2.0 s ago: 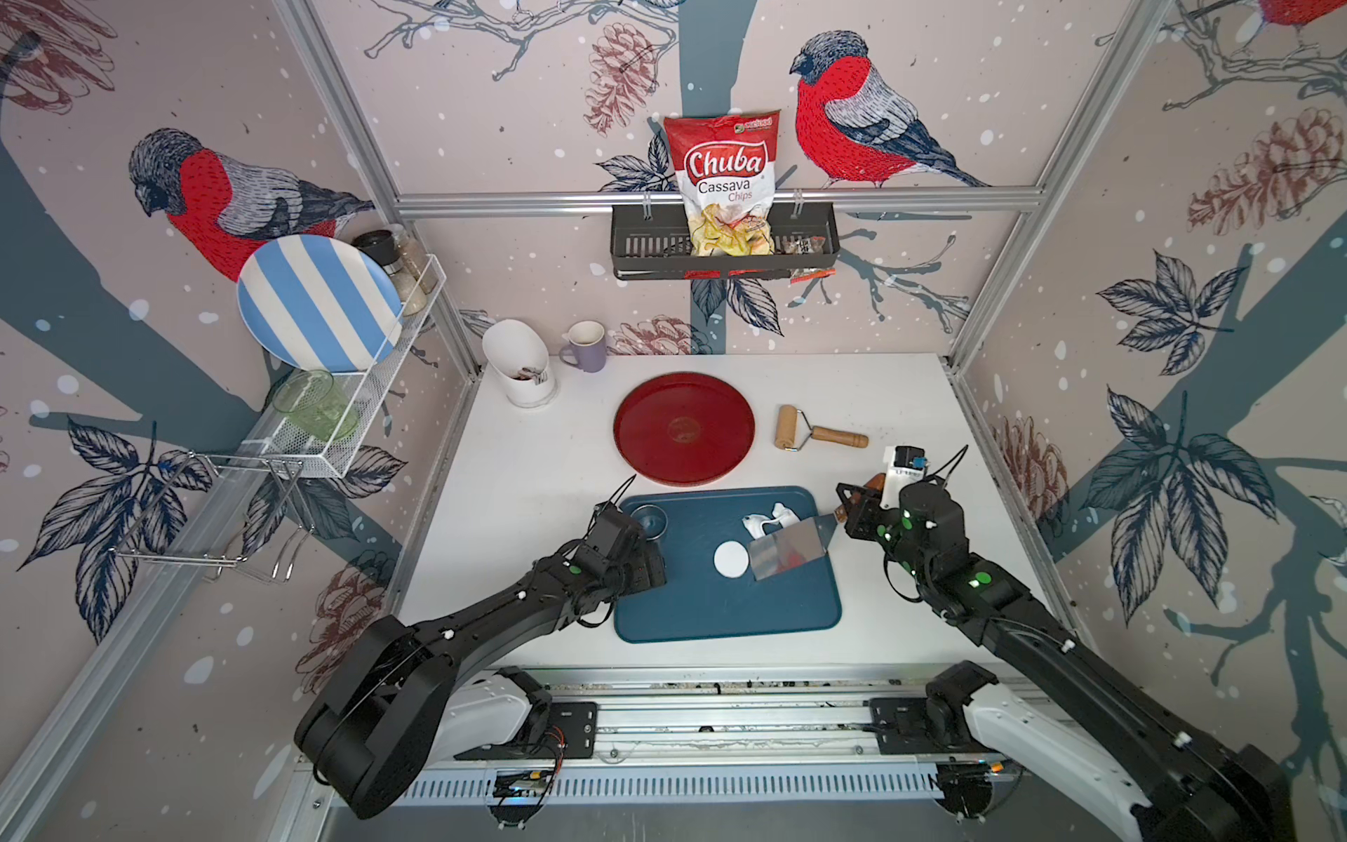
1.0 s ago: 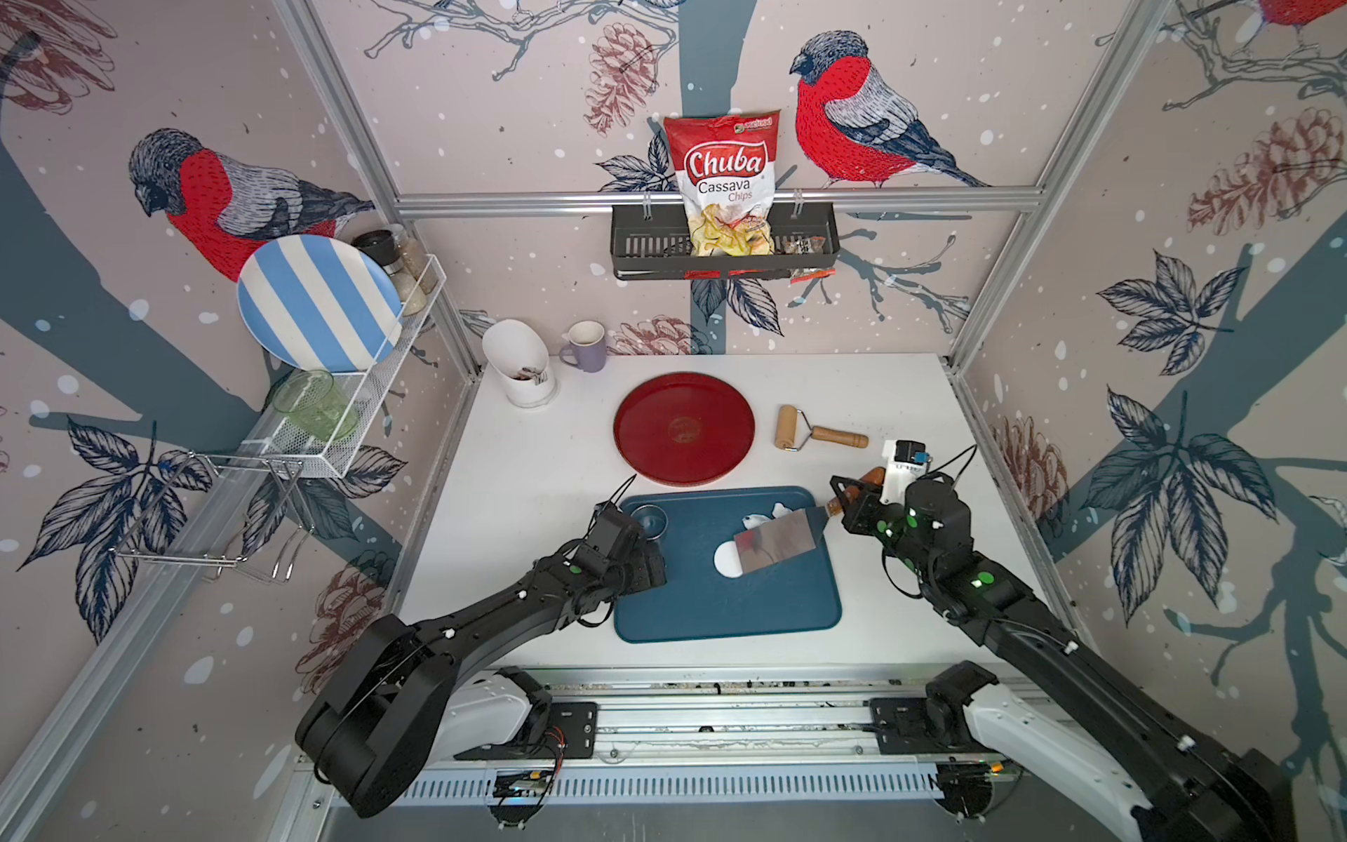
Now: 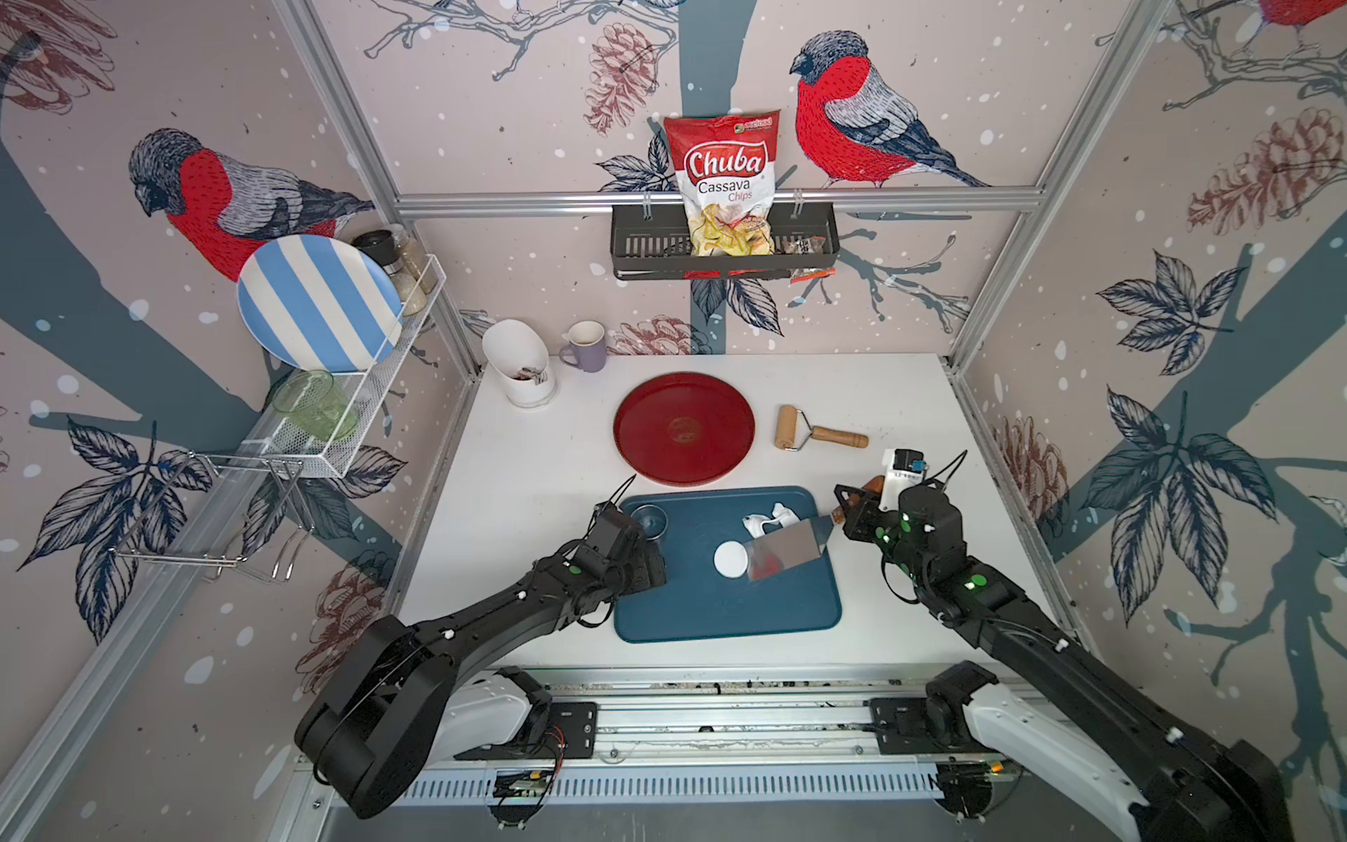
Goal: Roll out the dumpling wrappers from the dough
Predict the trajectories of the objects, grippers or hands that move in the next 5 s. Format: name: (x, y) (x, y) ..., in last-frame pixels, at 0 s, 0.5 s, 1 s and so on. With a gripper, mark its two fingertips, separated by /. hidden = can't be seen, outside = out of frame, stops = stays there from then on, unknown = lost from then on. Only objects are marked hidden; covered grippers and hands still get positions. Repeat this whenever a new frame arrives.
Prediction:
metal spatula with wooden handle: (808, 533) (810, 530) (811, 527) (812, 528) (806, 531) (804, 529) (801, 525) (800, 517) (793, 489) (763, 448) (728, 406)
round white dumpling wrapper: (730, 560) (730, 560) (730, 560) (730, 560) (730, 560) (730, 558) (729, 554) (727, 545) (719, 518) (695, 473) (667, 425)
robot's left gripper: (618, 576)/(663, 563) (618, 576)/(663, 563) (618, 576)/(663, 563) (618, 576)/(663, 563) (618, 576)/(663, 563) (618, 575)/(663, 563) (619, 575)/(664, 562) (619, 575)/(664, 562) (605, 557)/(650, 541) (587, 549)/(634, 534) (578, 553)/(625, 538)
robot's right gripper: (843, 489)/(849, 490) (838, 488)/(844, 489) (840, 481)/(845, 483) (850, 486)/(856, 487) (841, 491)/(846, 493) (837, 490)/(842, 491) (838, 484)/(843, 485) (840, 478)/(845, 479) (834, 451)/(839, 453) (799, 391)/(803, 393) (765, 366)/(769, 369)

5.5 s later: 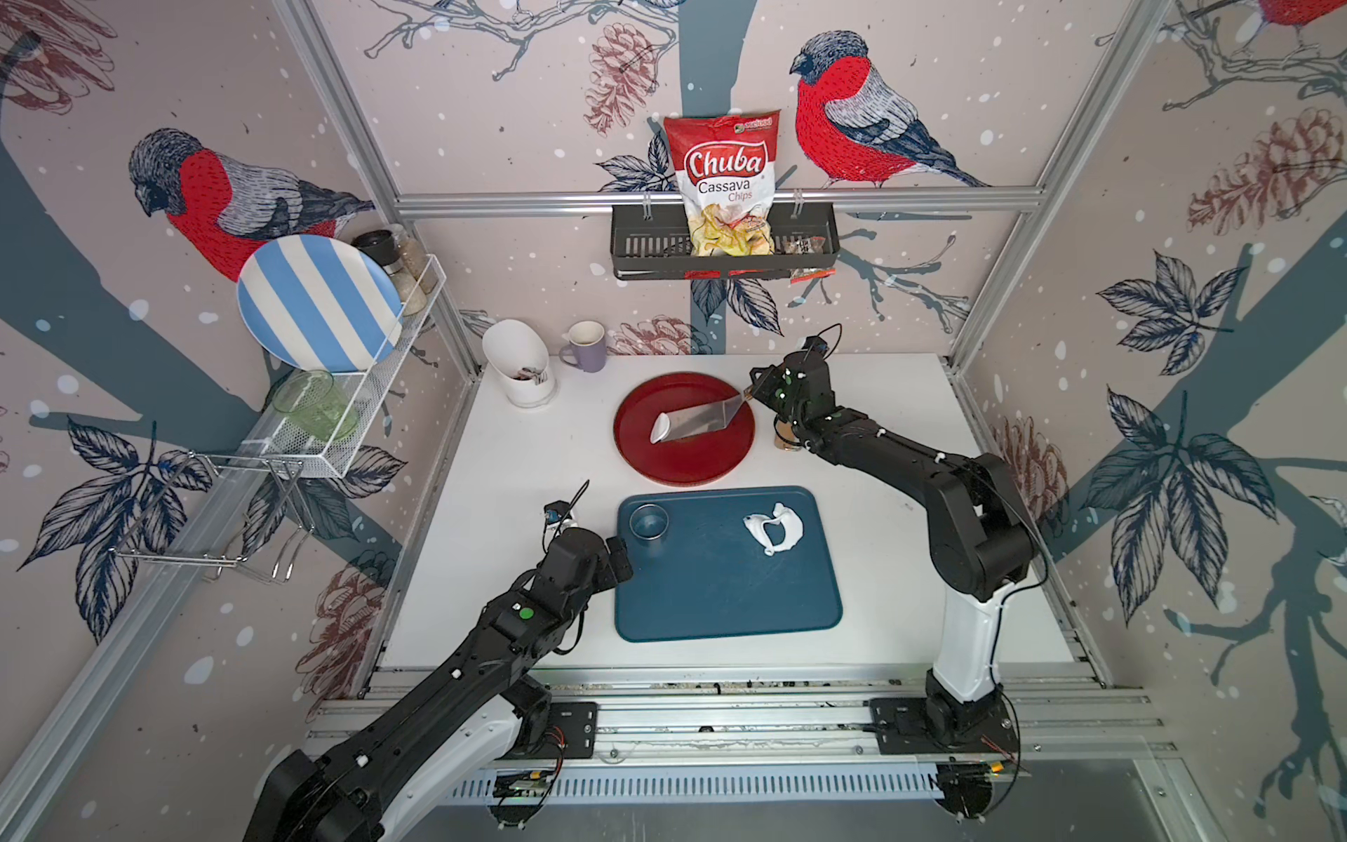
metal spatula with wooden handle: (724, 408) (732, 423) (732, 421) (732, 419) (728, 417) (732, 417) (771, 410) (815, 423) (846, 446) (833, 446) (828, 452)
robot's right gripper: (757, 372)/(761, 375) (767, 386)/(771, 389) (771, 390)/(776, 393) (758, 379)/(763, 381) (749, 371)/(755, 372) (754, 368)/(760, 369) (776, 370)/(782, 371) (869, 384)/(875, 387) (888, 418)/(893, 421) (864, 412)/(868, 414) (861, 420)/(881, 435)

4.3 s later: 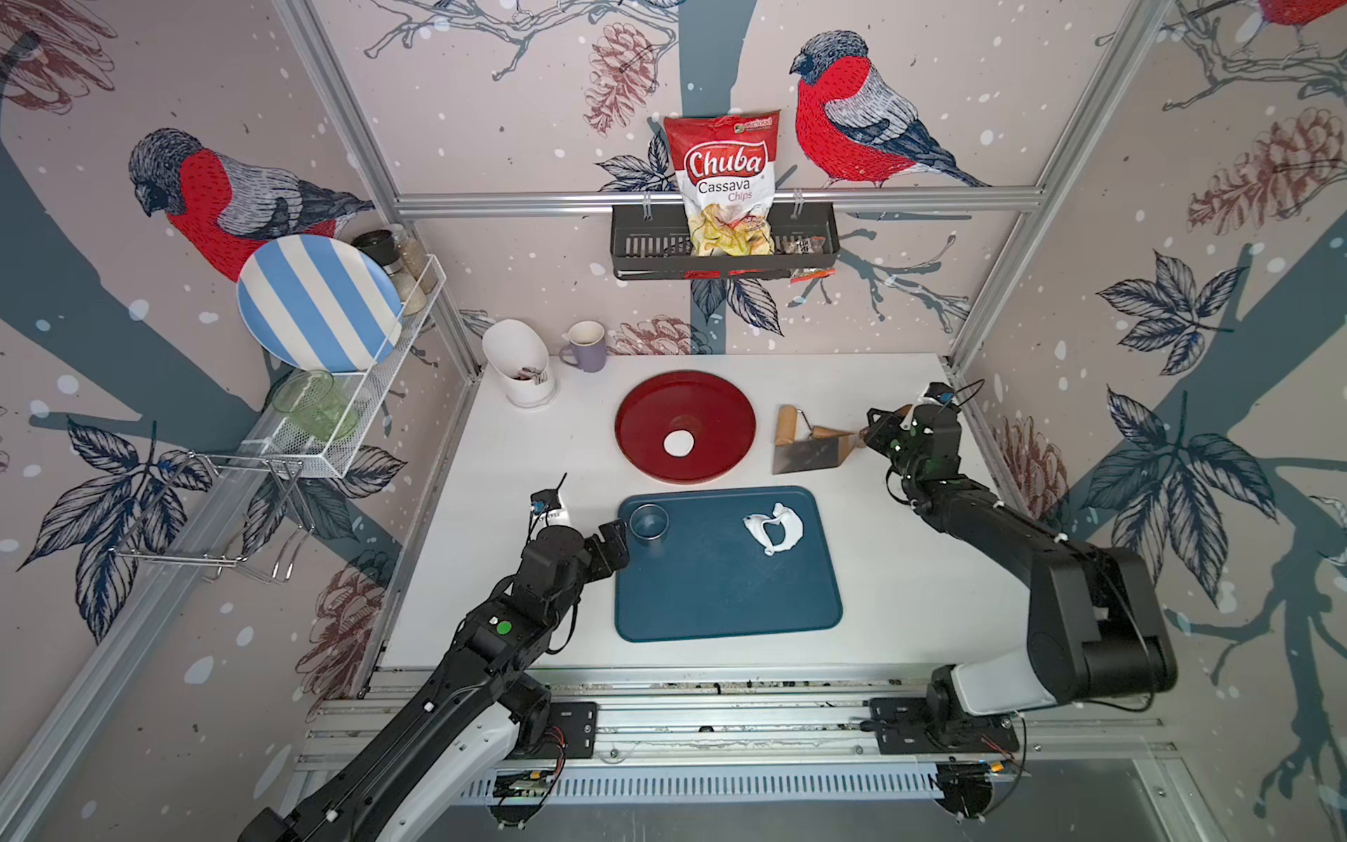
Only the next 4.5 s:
robot's left gripper: (575, 536)/(622, 522) (579, 535)/(625, 521) (583, 531)/(629, 518) (584, 523)/(630, 511) (568, 513)/(616, 501) (534, 497)/(587, 483) (502, 491)/(552, 476) (519, 480)/(569, 474) stops
robot's right gripper: (875, 414)/(880, 417) (858, 416)/(867, 423) (881, 422)/(911, 447) (913, 419)/(950, 449) (918, 427)/(958, 456) (889, 460)/(935, 478) (894, 471)/(946, 479) (893, 474)/(946, 483) (890, 462)/(942, 471) (894, 463)/(947, 474)

